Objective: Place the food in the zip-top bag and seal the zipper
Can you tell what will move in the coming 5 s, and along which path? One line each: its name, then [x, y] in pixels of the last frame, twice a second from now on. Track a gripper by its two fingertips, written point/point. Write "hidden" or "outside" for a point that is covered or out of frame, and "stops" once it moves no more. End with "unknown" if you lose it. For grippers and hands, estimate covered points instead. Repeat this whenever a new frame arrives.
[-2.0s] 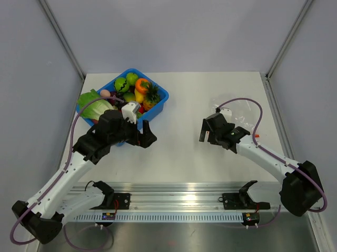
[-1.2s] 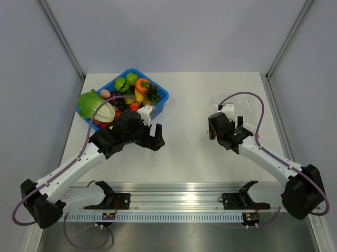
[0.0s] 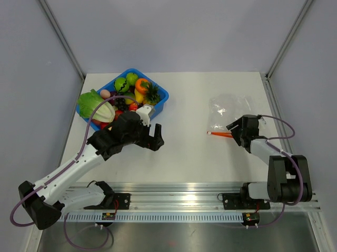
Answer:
clear zip-top bag with orange zipper: [233, 117] [228, 112] [221, 112] [217, 113] [217, 115] [216, 115] [215, 115] [215, 114] [215, 114] [216, 114] [230, 105]
robot's left gripper: [147, 136]/[164, 142] [146, 136]/[163, 141] [170, 137]/[185, 139] [188, 134]/[202, 134] [190, 119]/[205, 126] [199, 115]/[213, 125] [209, 122]/[209, 122] [208, 117]/[208, 117] [208, 119]/[208, 119] [209, 118]/[209, 118] [209, 116]/[209, 116]
robot's right gripper: [228, 126]/[235, 136] [231, 126]/[231, 126] [229, 110]/[229, 110] [223, 108]/[223, 108] [222, 107]/[222, 107] [219, 112]/[219, 112] [216, 109]/[220, 115] [228, 111]/[236, 119] [224, 123]/[232, 134] [222, 123]/[225, 129] [238, 98]/[238, 98]

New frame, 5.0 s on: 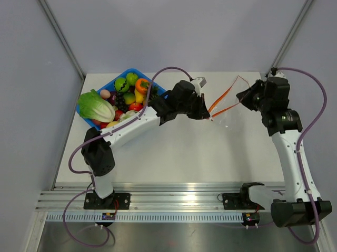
clear zip-top bag with orange zipper: [231, 104] [223, 123] [221, 127] [218, 129] [216, 127] [219, 118] [215, 118] [208, 119] [201, 120] stops
robot's left gripper: [209, 115]/[209, 115] [202, 125]/[213, 125] [202, 127]/[212, 127] [205, 131]/[205, 131] [204, 128]/[204, 128] [202, 126]/[202, 126] [193, 122]/[193, 122] [182, 121]/[184, 121] [172, 114]/[184, 119] [162, 107]/[175, 111] [124, 99]/[137, 97]
robot's right gripper: [238, 95]/[238, 95] [219, 120]/[219, 120] [214, 122]/[214, 122] [213, 121]/[214, 121] [209, 126]/[213, 126] [224, 111]/[224, 111] [216, 127]/[216, 127] [201, 125]/[201, 125] [200, 118]/[200, 118] stops

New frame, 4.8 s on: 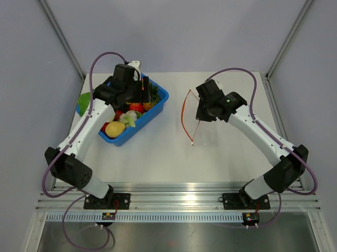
clear zip-top bag with orange zipper: [200, 120] [197, 119] [196, 119] [196, 121] [196, 122] [196, 121] [195, 121] [195, 121] [195, 121] [189, 123] [183, 124]
yellow pear: [115, 129] [115, 129] [115, 129] [115, 129] [115, 129] [115, 129] [116, 129] [115, 129] [116, 120] [143, 112] [164, 113]
robot's left gripper: [136, 97]/[150, 97] [110, 102]/[124, 98] [90, 111]/[104, 101] [94, 117]/[109, 104] [93, 119]/[109, 108] [102, 130]/[118, 119] [107, 132]/[122, 121] [108, 133]/[121, 122] [106, 123]/[120, 111] [133, 109]/[150, 100] [159, 113]/[173, 105]
robot's right gripper: [199, 118]/[199, 118] [197, 117]/[197, 117] [196, 117]/[196, 117] [196, 118]/[196, 118] [196, 119]/[196, 119] [195, 119]/[195, 119] [194, 119]/[194, 119] [194, 119]/[194, 119] [194, 119]/[194, 119] [183, 121]/[183, 121] [179, 119]/[179, 119]

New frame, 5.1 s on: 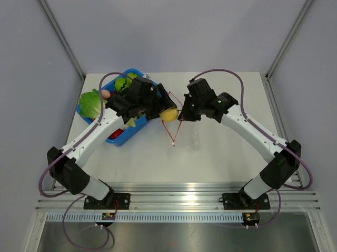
clear zip-top bag with orange zipper: [181, 123] [182, 126] [177, 123] [177, 124] [180, 125] [185, 103] [187, 123] [187, 129] stops
yellow pear: [169, 114] [180, 129] [185, 136] [185, 137] [187, 135] [192, 116] [192, 129] [191, 136] stops
robot's left gripper: [162, 115]/[176, 106] [165, 118]/[181, 110] [157, 111]/[169, 107] [161, 120]/[165, 119] [167, 122]/[167, 122] [171, 113]/[171, 113] [176, 121]/[176, 121] [175, 126]/[175, 126] [167, 120]/[180, 121] [117, 100]/[133, 95] [89, 112]/[105, 100]
robot's right gripper: [179, 118]/[179, 118] [180, 119]/[180, 119] [179, 119]/[179, 119] [180, 120]/[180, 120] [191, 121]/[194, 122] [196, 106]/[196, 106] [205, 122]/[205, 122] [200, 121]/[205, 121] [199, 119]/[199, 119] [196, 119]/[196, 119] [195, 120]/[195, 120]

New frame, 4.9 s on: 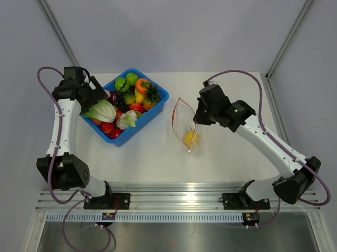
clear zip-top bag with orange zipper: [187, 129] [187, 129] [187, 129] [183, 129] [182, 129] [181, 130] [178, 131] [177, 134] [181, 136] [184, 131] [185, 131]
yellow pear: [191, 138] [191, 138] [191, 138] [191, 139] [190, 138] [188, 139] [183, 141] [183, 143] [189, 145] [196, 134] [196, 132]
green lettuce head: [96, 106] [97, 108] [98, 110] [113, 89] [156, 103] [164, 103] [168, 104] [168, 108] [166, 116] [168, 123] [170, 126]
robot's left gripper: [89, 110]/[105, 98] [90, 111]/[104, 99] [95, 110]/[100, 106] [108, 90]/[109, 89] [151, 104]/[153, 104] [167, 105]/[169, 105] [167, 105]/[169, 105] [163, 115]/[166, 116] [163, 119]/[166, 119] [156, 121]/[173, 122] [148, 112]/[160, 113]
robot's right gripper: [195, 119]/[195, 119] [193, 121]/[193, 121] [193, 121]/[193, 121] [189, 121]/[189, 121] [183, 119]/[183, 119] [181, 120]/[181, 120] [180, 118]/[180, 118] [179, 114]/[179, 114] stops

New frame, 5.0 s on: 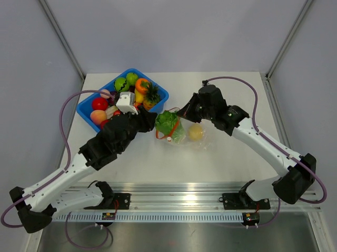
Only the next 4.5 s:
clear zip-top bag with orange zipper: [185, 131] [186, 131] [185, 131] [186, 131] [187, 123] [187, 112] [192, 122] [197, 134] [192, 134] [191, 129]
yellow pear: [196, 132] [199, 131] [195, 133] [198, 132] [193, 132] [189, 133] [200, 136] [207, 143] [200, 144] [200, 141]
green lettuce head: [170, 126] [171, 127] [169, 125] [171, 127] [178, 119] [187, 112] [192, 119] [193, 131] [188, 130] [188, 126]
robot's left gripper: [148, 113]/[156, 113] [140, 133]/[151, 128] [153, 138]/[160, 134] [159, 136]/[161, 135] [163, 122]/[163, 122] [171, 104]/[171, 104] [177, 117]/[177, 117] [179, 129]/[179, 129] [181, 119]/[181, 119] [175, 115]/[175, 115]
robot's right gripper: [178, 113]/[178, 113] [178, 113]/[178, 113] [178, 113]/[178, 113] [179, 114]/[179, 114] [190, 114]/[190, 114] [203, 100]/[203, 100] [200, 112]/[200, 112] [199, 122]/[199, 122] [200, 119]/[200, 119] [199, 116]/[199, 116]

